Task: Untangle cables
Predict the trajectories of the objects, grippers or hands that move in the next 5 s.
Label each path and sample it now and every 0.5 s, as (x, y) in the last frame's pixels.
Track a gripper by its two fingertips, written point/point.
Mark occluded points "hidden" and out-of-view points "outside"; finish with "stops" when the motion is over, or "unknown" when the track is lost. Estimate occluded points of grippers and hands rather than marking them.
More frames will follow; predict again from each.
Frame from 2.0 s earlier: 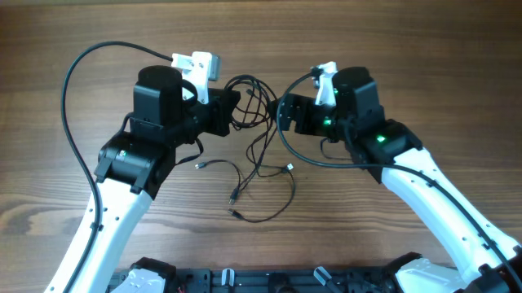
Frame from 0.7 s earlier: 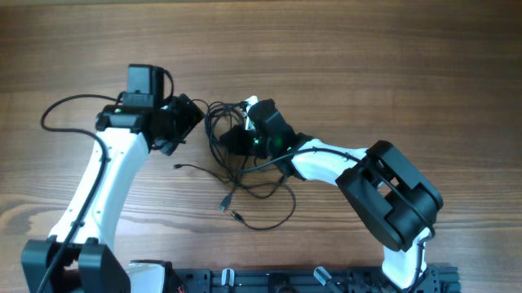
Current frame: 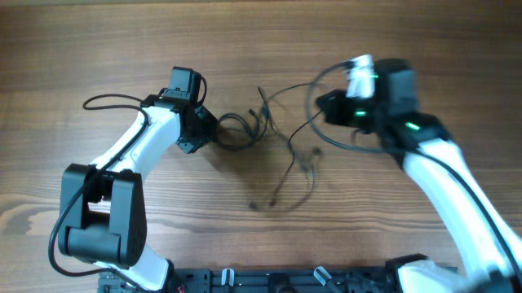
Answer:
thin black cable: (294, 146) hidden hidden (494, 203) (494, 200) (487, 181) (484, 163) (501, 152) (517, 141) (500, 162) (492, 168)
black USB cable: (254, 140) (243, 149) (234, 156) (234, 156) (237, 155) (237, 155) (238, 155) (238, 155) (238, 155) (238, 155) (251, 158)
robot's left gripper: (207, 136)/(207, 136) (174, 160)/(174, 160) (155, 170)/(155, 170) (160, 168)/(160, 168) (167, 158)/(167, 158) (170, 154)/(171, 154) (170, 155)/(171, 155) (171, 155)/(172, 154) (171, 155)/(172, 153) (171, 155)/(172, 154) (177, 150)/(177, 150)
robot's right gripper: (319, 99)/(320, 99) (516, 39)/(517, 39) outside outside (509, 159)/outside (489, 166)/(489, 166) outside (474, 162)/(490, 174) outside (520, 136)/outside (491, 183)/(502, 221)

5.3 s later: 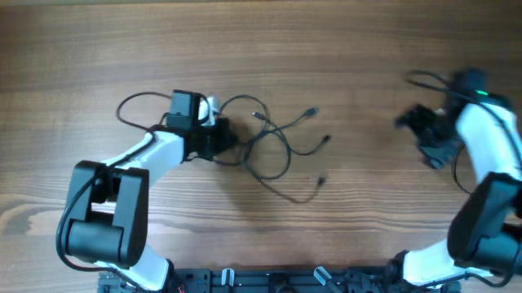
thick black cable: (261, 134) (257, 135) (255, 133) (254, 131) (254, 130) (289, 93) (333, 46) (417, 24) (498, 39) (488, 48) (489, 49)
black USB cable: (261, 160) (254, 163) (254, 163) (250, 162) (242, 163) (249, 158) (259, 152) (260, 150) (253, 152) (263, 140) (271, 123)
robot's left gripper: (235, 140)/(235, 140) (206, 153)/(206, 152) (202, 148)/(203, 147) (201, 150)/(201, 150) (182, 158)/(182, 158) (222, 167)/(222, 167) (235, 162)/(235, 162) (204, 165)/(204, 165) (208, 159)/(208, 159) (250, 141)/(251, 141) (222, 106)/(252, 91)
robot's right gripper: (397, 130)/(422, 160) (266, 108)/(284, 105) (243, 124)/(259, 124) (238, 124)/(263, 113) (230, 154)/(244, 131) (267, 112)/(283, 105) (271, 114)/(271, 114) outside (492, 38)/(495, 39) (455, 24)/(492, 42) (303, 79)/(334, 85)

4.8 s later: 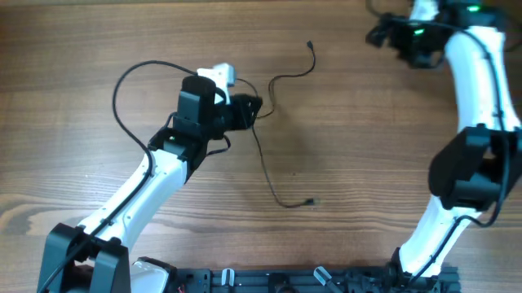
black USB cable: (275, 124) (265, 123) (261, 122) (275, 109) (309, 75) (341, 48) (369, 46) (387, 47) (392, 53) (396, 59) (397, 60)
robot's left gripper: (254, 103)/(262, 103) (185, 110)/(207, 81) (156, 136)/(174, 103) stops
robot's right gripper: (365, 40)/(396, 55) (267, 101)/(298, 101) (236, 107)/(270, 117) (247, 110)/(254, 110) (312, 26)/(312, 26) outside (396, 41)/(396, 41) (379, 45)/(379, 45) outside/(454, 17) (450, 142)/(505, 156) (435, 175)/(472, 200)

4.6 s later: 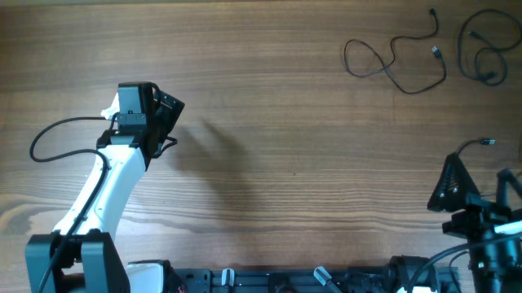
robot's left gripper: (156, 136)/(174, 103) (156, 136)/(174, 103) (156, 136)/(174, 103) (156, 136)/(174, 103) (156, 136)/(174, 103) (156, 136)/(174, 103) (150, 113)/(183, 94) (141, 148)/(181, 143) (152, 206)/(189, 198) stops
robot's right gripper: (451, 154)/(502, 169) (435, 169)/(478, 189) (386, 148)/(436, 140) (369, 152)/(413, 145) (376, 149)/(420, 147) stops

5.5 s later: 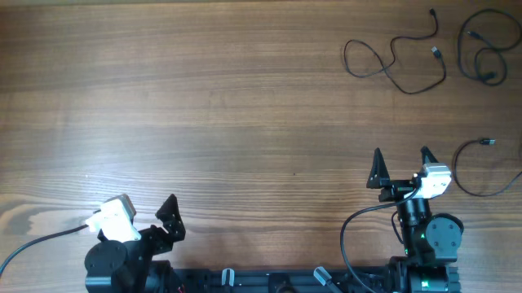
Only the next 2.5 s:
robot's left gripper: (133, 207)/(173, 196) (121, 179)/(163, 169) (133, 158)/(172, 152) (147, 153)/(189, 157) (150, 156)/(191, 159) (147, 153)/(189, 157)

